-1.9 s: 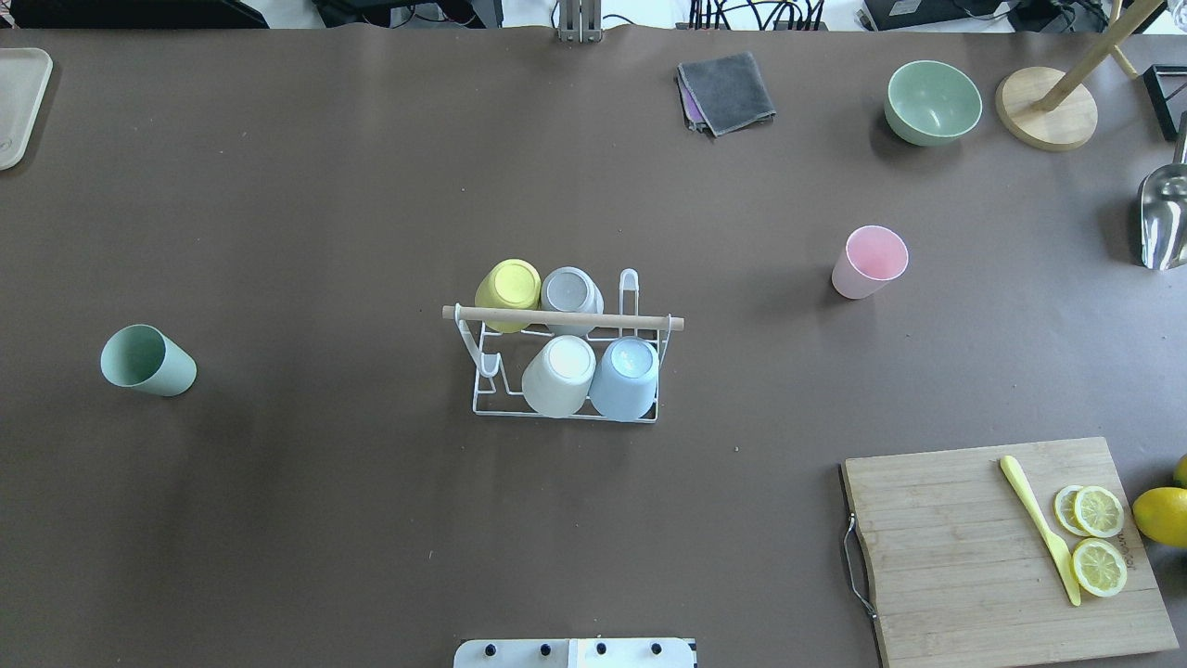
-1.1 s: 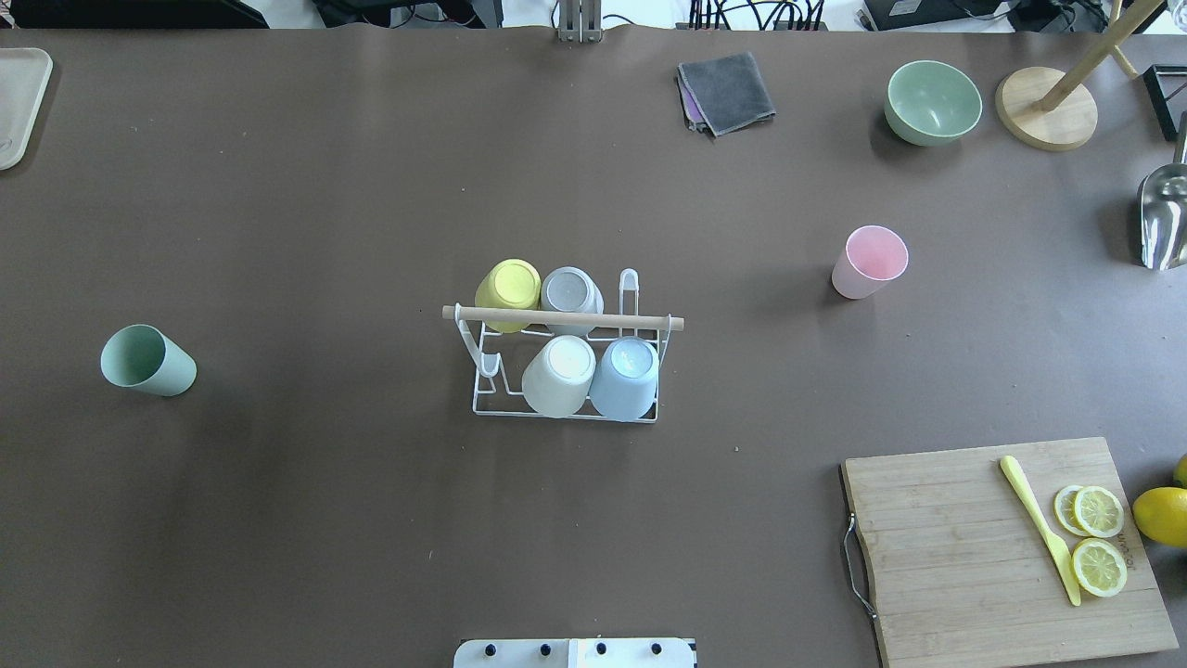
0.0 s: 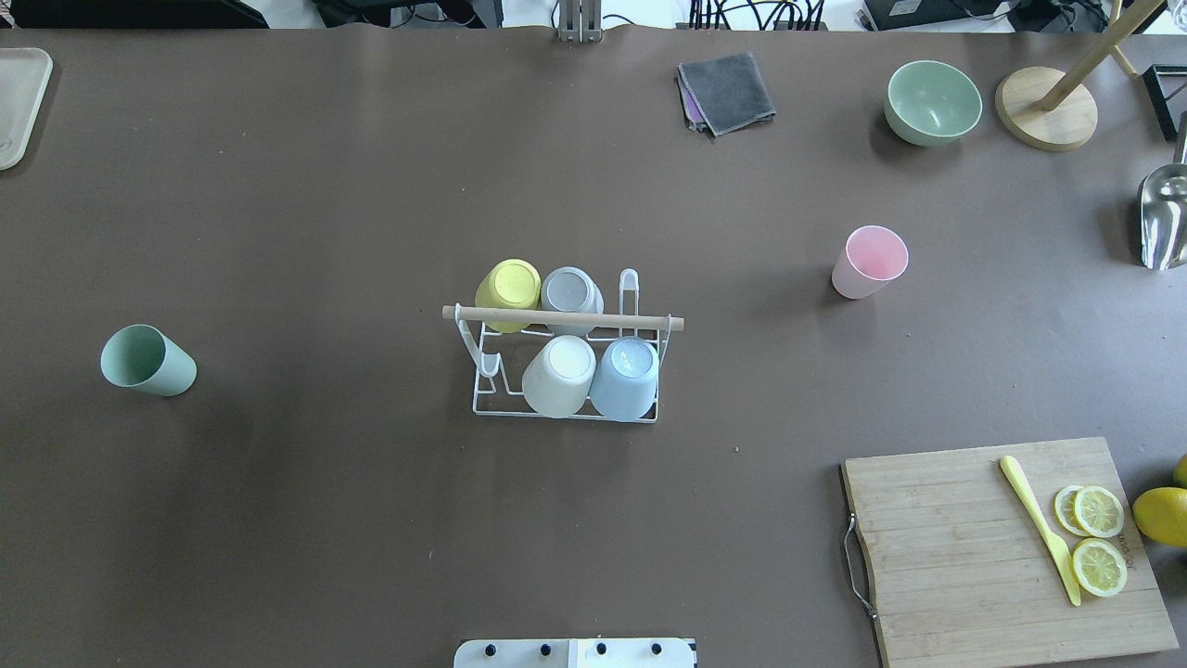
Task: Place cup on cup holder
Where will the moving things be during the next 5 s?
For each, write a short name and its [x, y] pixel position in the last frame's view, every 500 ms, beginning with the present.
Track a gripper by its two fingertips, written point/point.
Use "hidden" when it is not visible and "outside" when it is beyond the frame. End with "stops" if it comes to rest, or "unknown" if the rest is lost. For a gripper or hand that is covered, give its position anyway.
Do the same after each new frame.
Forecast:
robot's left gripper: outside outside outside outside outside outside outside outside [45, 202]/[113, 226] [93, 218]/[160, 238] [95, 251]/[164, 263]
robot's right gripper: outside [1113, 221]/[1176, 204] [1037, 222]/[1094, 191] [968, 225]/[1017, 182] [917, 213]/[958, 165] [863, 239]/[896, 187] [834, 252]/[859, 199] [825, 280]/[841, 224] [832, 298]/[842, 242] [852, 302]/[855, 247] [871, 307]/[872, 252]

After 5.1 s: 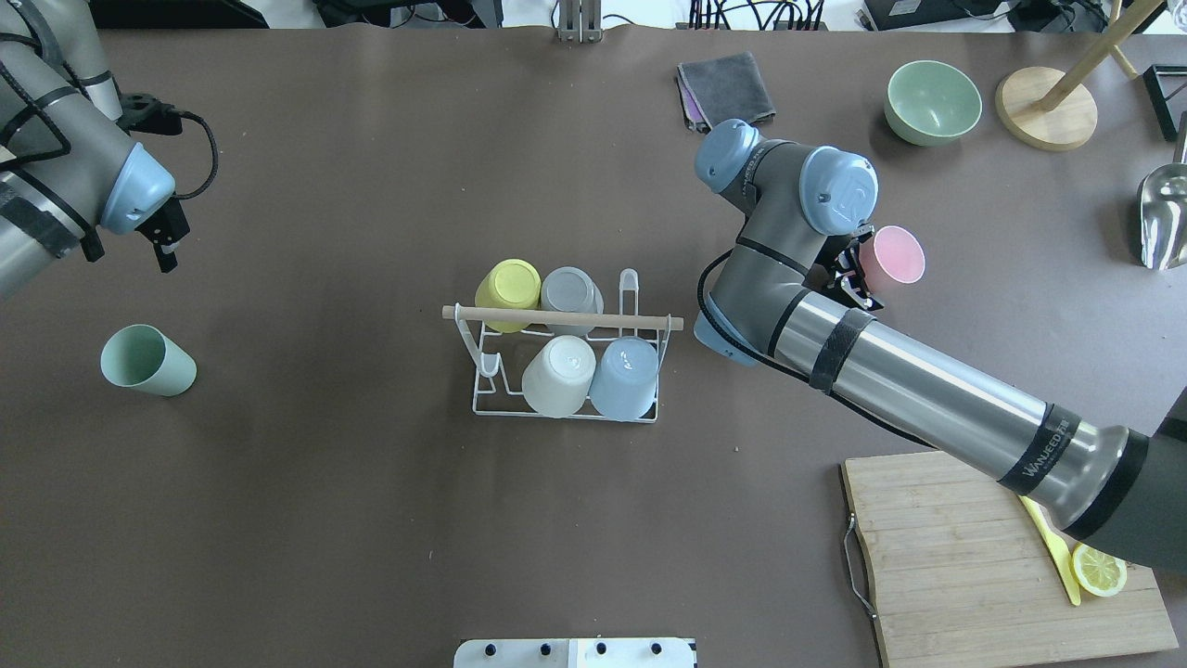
pink cup: [887, 260] [890, 258] [946, 227] [1007, 192] [968, 177] [927, 162] [885, 147] [852, 122] [795, 120] [719, 136] [648, 153]
robot's left gripper: [97, 259]/[166, 270] [106, 293]/[174, 298] [129, 324]/[198, 324] [141, 351]/[210, 352] [134, 360]/[202, 362] stops
robot's right gripper: [873, 307]/[874, 252] [881, 303]/[880, 250] [904, 275]/[901, 234] [984, 240]/[980, 194] [969, 230]/[974, 184] [907, 214]/[914, 164] [855, 188]/[861, 136] [822, 154]/[834, 101] [741, 126]/[765, 76] [637, 151]/[668, 105] [598, 159]/[631, 113]

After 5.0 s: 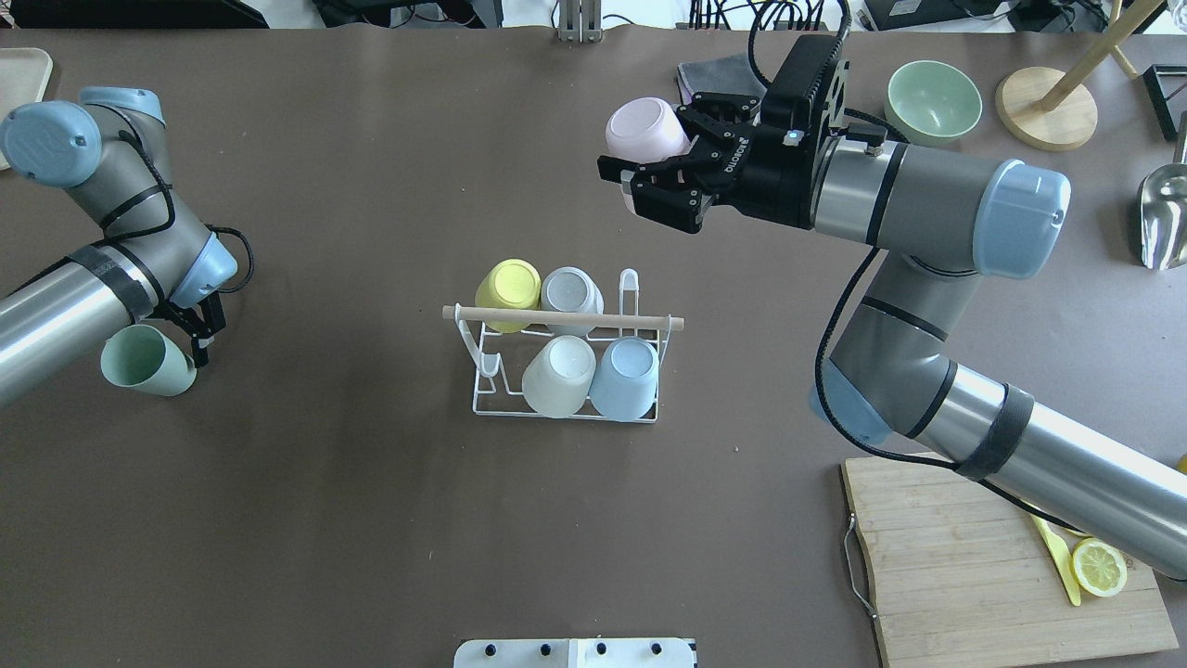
pink cup: [649, 150] [636, 179] [604, 206] [596, 237] [608, 247] [613, 253] [619, 265] [626, 278] [631, 293] stops
mint green cup: [148, 360] [143, 362] [123, 358] [52, 308] [8, 239] hidden hidden [104, 111] [171, 85] [219, 44] [268, 68]
robot's left gripper: [127, 365]/[197, 367] [126, 370]/[191, 371] [114, 371]/[164, 373] [47, 315]/[98, 324] outside/[14, 253] outside outside/[30, 176] [91, 88]/[149, 108] [194, 51]/[244, 67] [217, 3]/[265, 20] [245, 9]/[290, 33]
robot's right gripper: [600, 159]/[633, 113] [592, 189]/[621, 138] [561, 224]/[586, 173] [557, 255]/[580, 203] [572, 265]/[593, 213] [577, 271]/[597, 217] [578, 274]/[597, 221] [581, 284]/[607, 214] [583, 285]/[609, 214] [599, 256]/[624, 183] [667, 214]/[694, 148]

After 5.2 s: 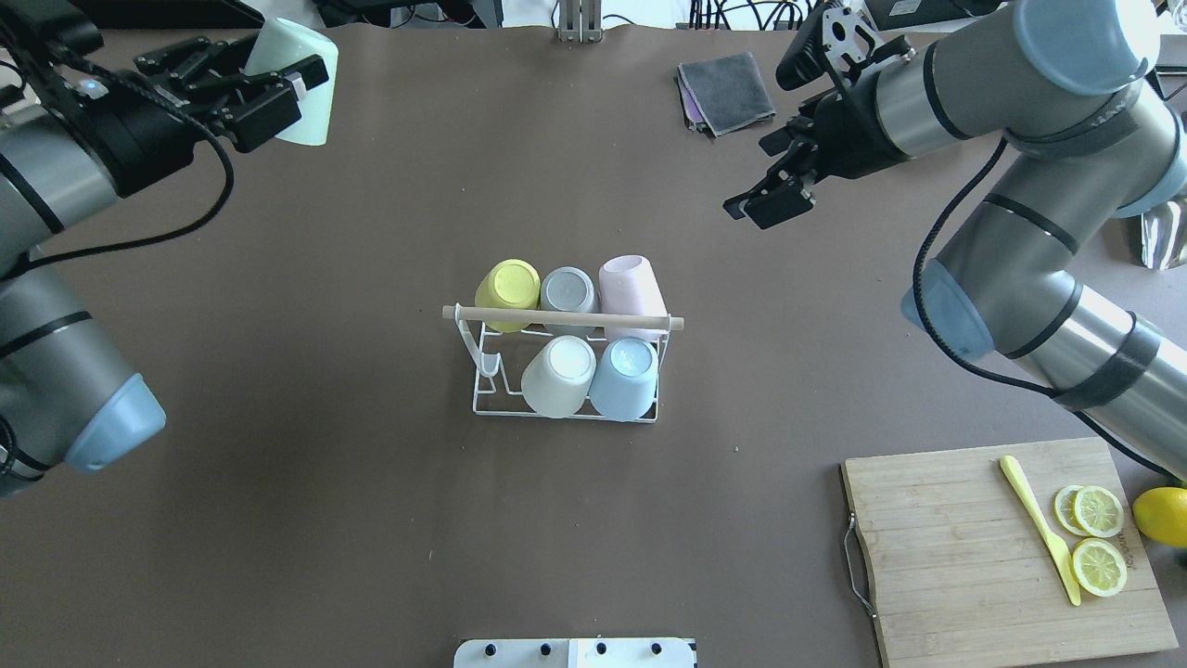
mint green cup: [291, 82] [347, 159] [421, 294] [464, 352] [474, 356] [473, 345] [473, 335] [482, 334] stops
robot's left gripper: [280, 40]/[323, 65] [350, 139]/[398, 173] [413, 270]/[463, 306] [456, 324]/[505, 362] [470, 334]/[518, 371] [462, 308]/[512, 344] [462, 300]/[512, 335] [471, 297]/[520, 332] stops
robot's right gripper: [724, 208]/[756, 150] [929, 236]/[974, 197] outside outside outside stops

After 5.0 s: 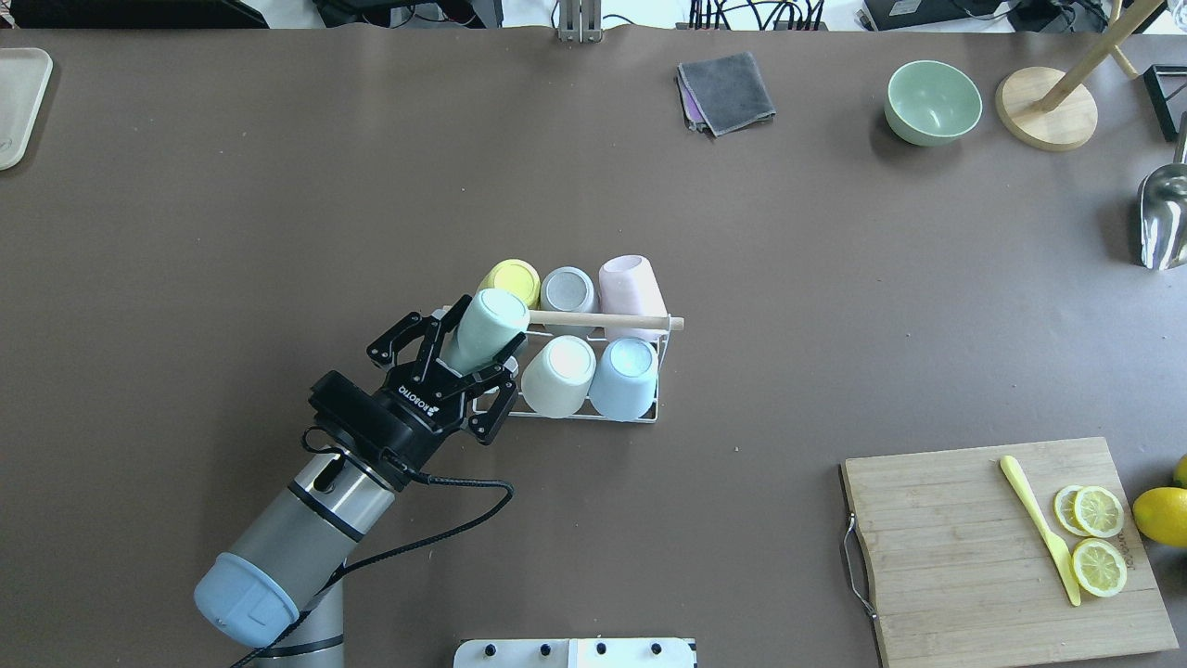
mint green cup: [486, 336] [492, 357] [495, 367] stops
robot's left gripper: [473, 301]/[521, 335] [455, 298]/[522, 346] [446, 265]/[519, 315] [437, 156]/[516, 215] [420, 95]/[486, 150] [353, 128]/[409, 170] [256, 169]/[318, 197] [89, 184]/[160, 192] outside outside outside

